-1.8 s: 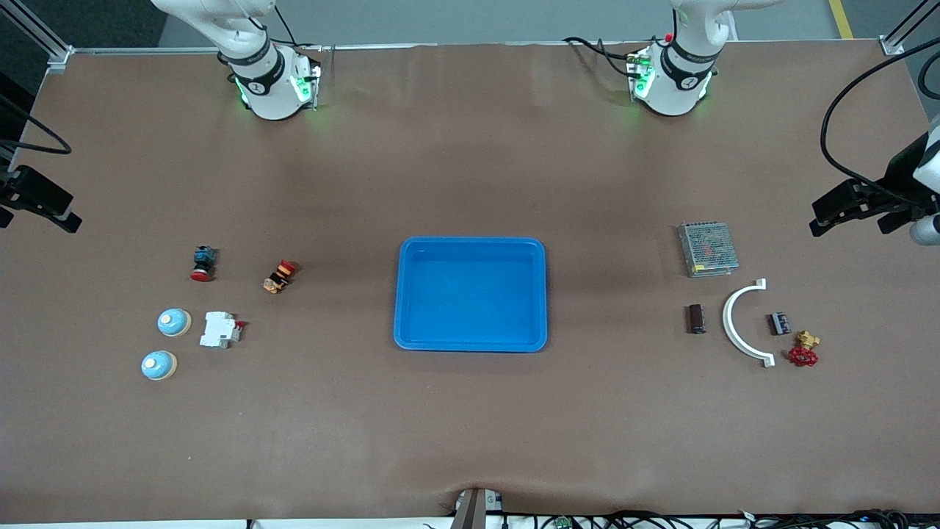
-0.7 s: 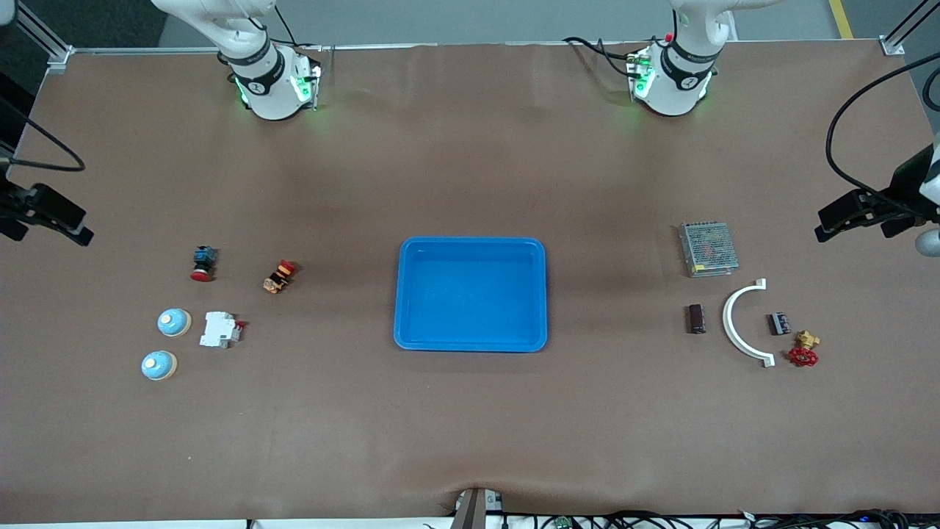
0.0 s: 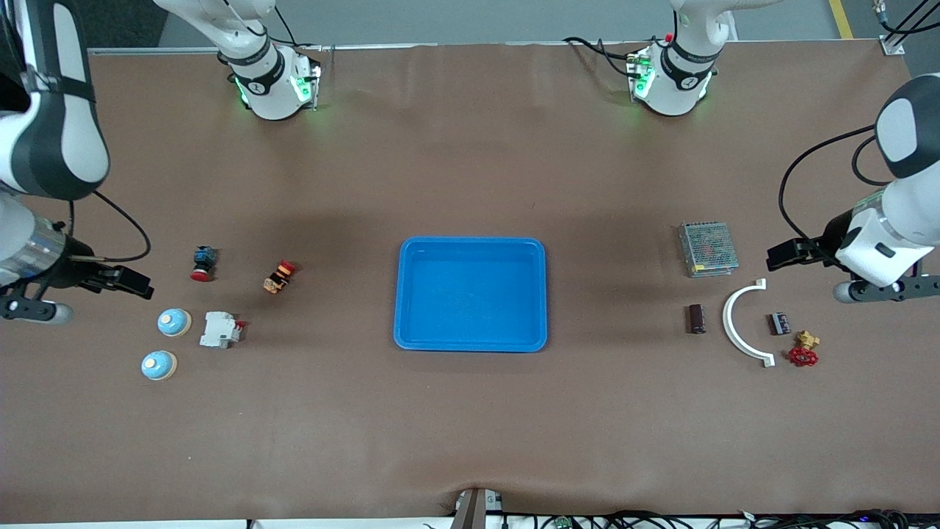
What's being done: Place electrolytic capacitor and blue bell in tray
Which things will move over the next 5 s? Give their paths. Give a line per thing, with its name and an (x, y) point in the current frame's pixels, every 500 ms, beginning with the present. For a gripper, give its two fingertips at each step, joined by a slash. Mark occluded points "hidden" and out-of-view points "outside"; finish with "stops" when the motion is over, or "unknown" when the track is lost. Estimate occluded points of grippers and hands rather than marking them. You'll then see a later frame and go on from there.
blue bell: (173, 322) (173, 322) (173, 322) (173, 322) (173, 322) (173, 322) (173, 322) (184, 318) (215, 310) (247, 303) (341, 284)
robot's left gripper: (770, 266)/(821, 262) (756, 272)/(803, 268) (752, 292)/(797, 287) (765, 320)/(809, 314) (773, 324)/(814, 317) (774, 327)/(813, 319) (771, 327)/(810, 319) (767, 328)/(805, 319) (764, 327)/(801, 318) stops
robot's right gripper: (103, 289)/(150, 294) (123, 302)/(164, 306) (136, 313)/(174, 317) (151, 322)/(187, 326) (154, 323)/(190, 327) (156, 323)/(191, 328) (162, 325)/(186, 328) (144, 322)/(170, 324) (136, 327)/(166, 330) (226, 307)/(254, 319) (329, 283)/(353, 301)

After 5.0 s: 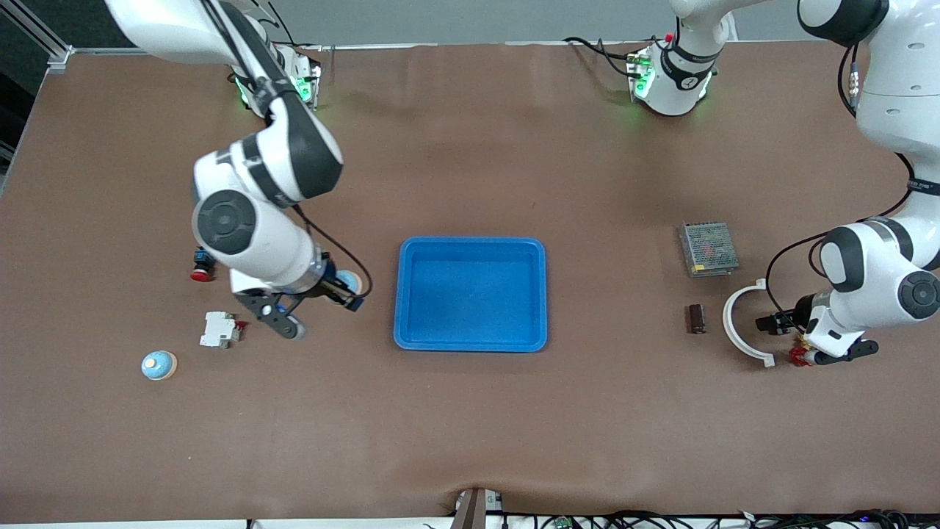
blue bell: (345, 284) (403, 270) (417, 271) (429, 272) (438, 267) stops
black capacitor with grey stripe: (778, 323) (778, 323) (778, 323) (779, 326) (759, 334) (693, 336) (616, 323) (559, 303) (515, 284) hidden hidden
robot's left gripper: (760, 325)/(796, 316) (763, 325)/(792, 318) (769, 324)/(782, 321) (772, 328)/(785, 325) (760, 333)/(774, 328) (693, 336)/(706, 328) (620, 321)/(632, 311) (556, 294)/(567, 284) (523, 278)/(534, 268) (509, 276)/(519, 266) (510, 278)/(520, 269)
robot's right gripper: (332, 282)/(356, 300) (389, 267)/(410, 285) (410, 265)/(429, 282) (421, 266)/(439, 282) (425, 263)/(443, 280) (431, 258)/(450, 274) (429, 261)/(447, 277) (428, 262)/(446, 278) (420, 261)/(445, 285) (420, 262)/(447, 287) (397, 269)/(427, 294)

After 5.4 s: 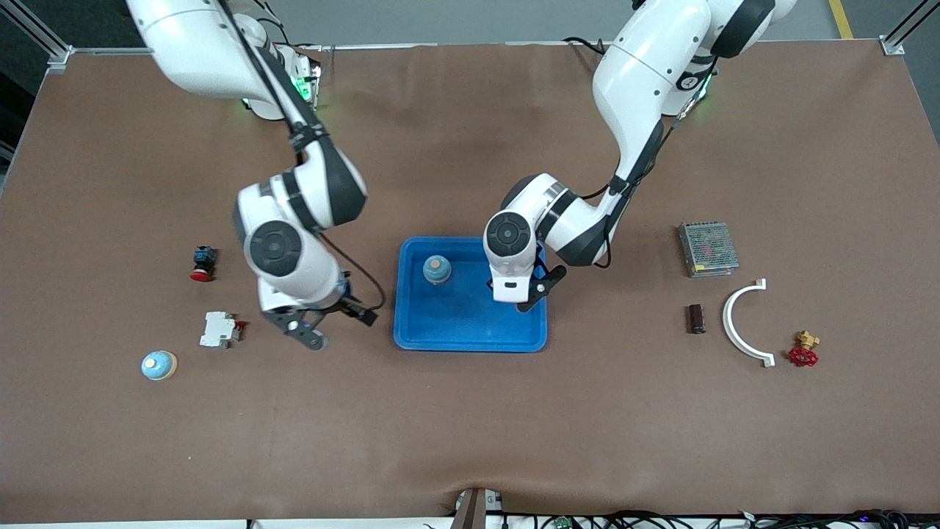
robot's left gripper: (508, 280)/(521, 267) (507, 295)/(537, 271) (574, 312)/(611, 290) (637, 318)/(678, 301) (689, 320)/(733, 308) (707, 318)/(751, 311) (709, 313)/(751, 305) (705, 310)/(746, 302) (694, 310)/(735, 302) (691, 309)/(731, 301) (682, 318)/(721, 310)
robot's right gripper: (331, 294)/(367, 316) (247, 310)/(286, 328) (170, 322)/(211, 334) (138, 338)/(180, 345) (136, 354)/(177, 357) (130, 368)/(170, 368) (132, 373)/(172, 373) (131, 371)/(170, 372) (132, 371)/(172, 372) (137, 369)/(175, 371) (147, 368)/(174, 369)

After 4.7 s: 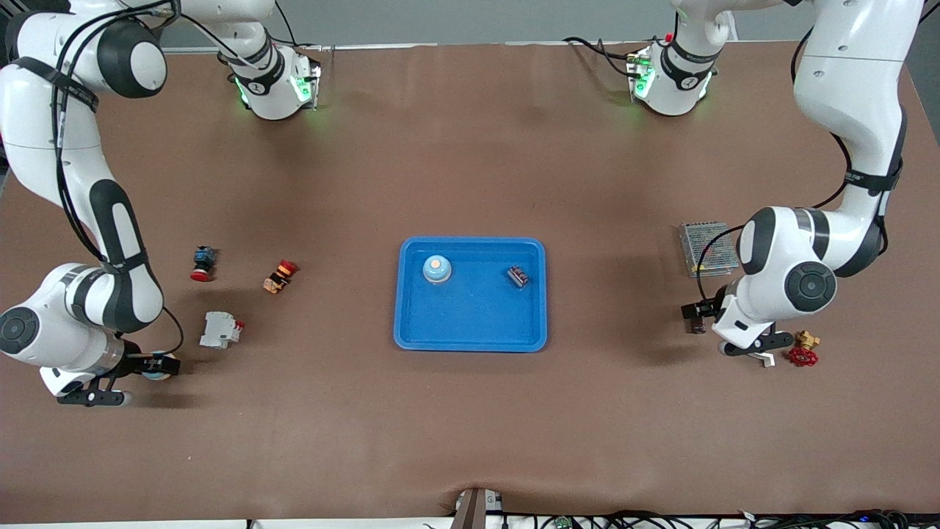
blue bell: (159, 364) (162, 363) (189, 361) (239, 353) (314, 339) (379, 321) (404, 314) (428, 307) (435, 306) stops
dark brown capacitor: (696, 317) (696, 317) (696, 317) (696, 317) (696, 317) (696, 318) (693, 321) (691, 324) (693, 333) (632, 332) (594, 324)
robot's left gripper: (690, 312)/(729, 304) (680, 319)/(719, 312) (677, 321)/(714, 313) (674, 319)/(710, 312) (674, 319)/(710, 312) (676, 319)/(704, 313) (684, 318)/(697, 316) (685, 324)/(698, 321) (692, 335)/(705, 332) (634, 335)/(647, 329) (596, 321)/(609, 314)
robot's right gripper: (140, 370)/(174, 371) (150, 368)/(178, 368) (179, 366)/(205, 369) (228, 354)/(254, 364) (300, 337)/(324, 353) (374, 314)/(395, 334) (415, 305)/(434, 325) (422, 299)/(440, 318) (423, 300)/(441, 319) stops

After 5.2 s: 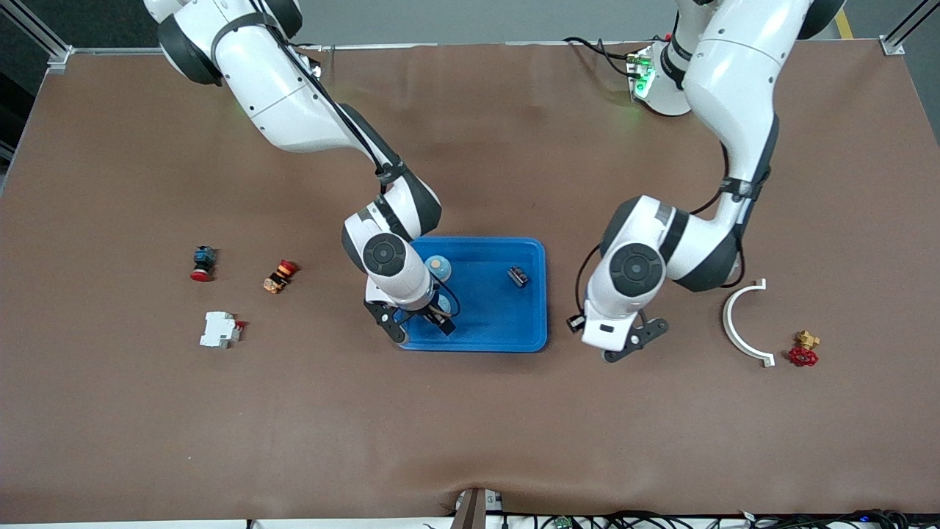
dark brown capacitor: (582, 322) (541, 315) (529, 313) hidden hidden hidden hidden (520, 314) stops
robot's left gripper: (584, 321)/(596, 314) (547, 313)/(559, 305) (523, 314)/(534, 306) (511, 316)/(522, 308) (511, 317)/(523, 308) (503, 328)/(534, 305) (537, 328)/(572, 304) (651, 279)/(701, 260) (839, 224)/(901, 215) (855, 217)/(917, 212) (822, 252)/(883, 250)
robot's right gripper: (422, 300)/(446, 326) (423, 299)/(448, 325) (405, 287)/(434, 314) (334, 312)/(370, 335) (240, 330)/(281, 346) (134, 323)/(181, 331) (91, 277)/(145, 283) (67, 237)/(127, 242) (60, 228)/(120, 233) (51, 217)/(113, 222) (40, 226)/(105, 228)

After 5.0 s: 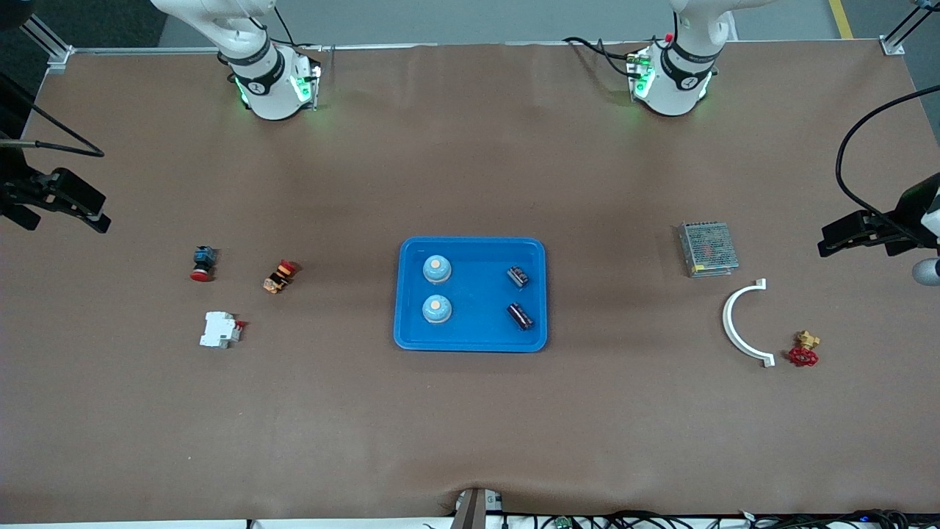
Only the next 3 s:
robot's left gripper: (823, 251)/(884, 250) (814, 226)/(879, 223) (817, 199)/(880, 196) stops
robot's right gripper: (41, 225)/(106, 228) (33, 228)/(99, 230) (32, 229)/(98, 231) (32, 229)/(98, 231) (33, 229)/(99, 231) (34, 228)/(100, 231) (21, 220)/(89, 222)

